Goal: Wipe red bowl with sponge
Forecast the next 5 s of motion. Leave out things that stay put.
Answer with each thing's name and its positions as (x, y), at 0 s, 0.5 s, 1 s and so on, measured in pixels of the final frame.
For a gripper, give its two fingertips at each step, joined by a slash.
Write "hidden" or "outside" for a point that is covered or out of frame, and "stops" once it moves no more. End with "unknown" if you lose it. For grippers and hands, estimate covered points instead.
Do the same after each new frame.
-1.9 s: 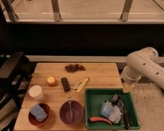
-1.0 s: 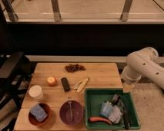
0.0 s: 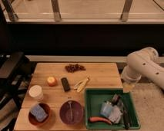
robot's right gripper: (126, 93)/(122, 78) (121, 91)/(116, 77) (106, 89)/(99, 75) (88, 90)/(80, 76) (83, 94)/(73, 80) (77, 95)/(67, 82) (60, 97)/(48, 86) (45, 103)/(32, 94) (45, 103)/(32, 94) (42, 107)/(29, 98) (40, 111)/(27, 102)

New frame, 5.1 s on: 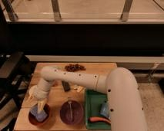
blue sponge: (39, 113) (39, 113) (39, 114) (42, 115) (45, 110) (41, 106) (41, 112) (45, 113) (47, 113) (47, 114) (46, 115)
red bowl: (40, 115) (40, 115) (40, 115) (43, 116) (44, 116) (46, 115) (46, 115) (46, 115) stops
robot's right gripper: (40, 113)/(27, 103) (38, 114)/(29, 107) (35, 110)/(34, 109) (38, 112)/(37, 111) (40, 107)/(39, 106) (36, 103)/(35, 102) (33, 107)/(31, 107) (40, 112)/(39, 111) (41, 104)/(41, 104) (34, 107)/(33, 106) (37, 113)/(36, 112)

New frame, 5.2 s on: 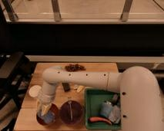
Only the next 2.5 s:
blue sponge: (46, 116) (49, 109) (44, 108) (43, 112) (47, 111) (45, 109)
robot's right gripper: (40, 113)/(39, 112) (44, 106)/(43, 105) (38, 105)/(37, 104) (35, 110)/(34, 110) (44, 109)/(43, 109) (39, 105)/(38, 104)

